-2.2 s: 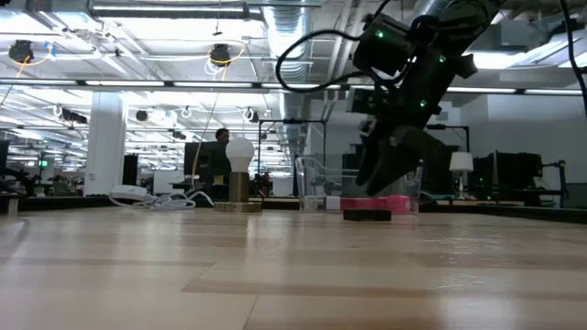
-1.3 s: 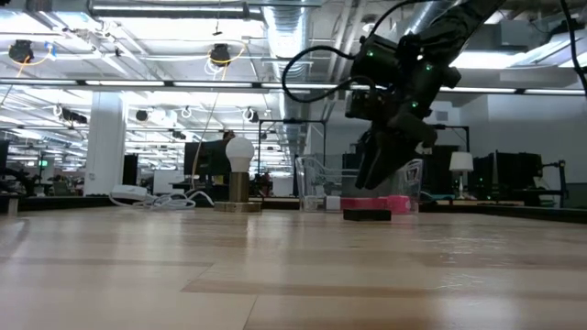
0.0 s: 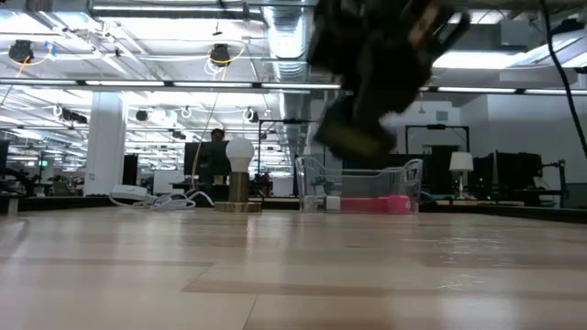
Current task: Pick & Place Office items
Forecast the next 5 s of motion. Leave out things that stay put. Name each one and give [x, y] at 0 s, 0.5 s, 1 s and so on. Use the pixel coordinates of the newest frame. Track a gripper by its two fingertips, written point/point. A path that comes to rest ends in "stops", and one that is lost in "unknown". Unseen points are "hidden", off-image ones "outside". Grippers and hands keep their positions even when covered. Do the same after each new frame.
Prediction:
black rectangular eraser: [354, 141] [307, 6] hidden hidden hidden hidden hidden hidden hidden hidden hidden
robot's right gripper: [359, 134]/[344, 155] outside outside outside outside outside outside outside outside outside outside

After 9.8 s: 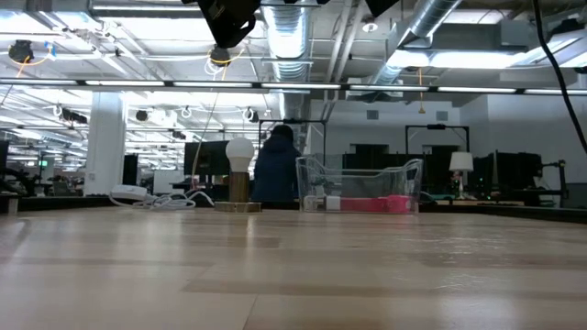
robot's left gripper: outside outside outside outside outside outside outside outside [131, 49]/[94, 25] [113, 43]/[86, 28] [105, 48]/[83, 38]
robot's right gripper: outside outside [229, 12]/[209, 62] [282, 68]/[263, 112] [301, 86]/[282, 127] [311, 83]/[290, 127] [311, 89]/[291, 130] [340, 55]/[324, 85] [387, 18]/[371, 49] [414, 22]/[394, 53] [424, 44]/[404, 71]

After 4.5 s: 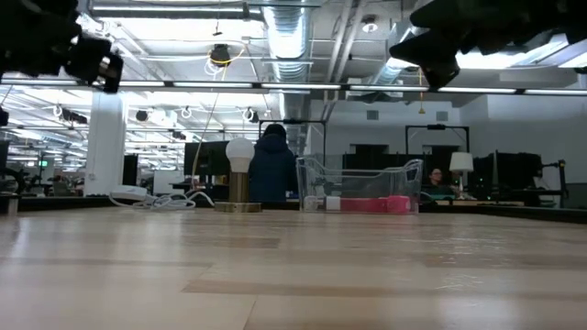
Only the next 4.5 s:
robot's left gripper: [113, 43]/[86, 28] [105, 48]/[83, 38] [124, 84]/[106, 76] [129, 82]/[112, 73] [133, 83]/[117, 74] [146, 86]/[133, 80] [151, 91]/[140, 84] stops
robot's right gripper: [414, 22]/[394, 53] [424, 44]/[404, 71] [447, 82]/[425, 102] [476, 101]/[450, 125] [495, 73]/[469, 92] [502, 82]/[475, 97] [531, 58]/[498, 87] stops

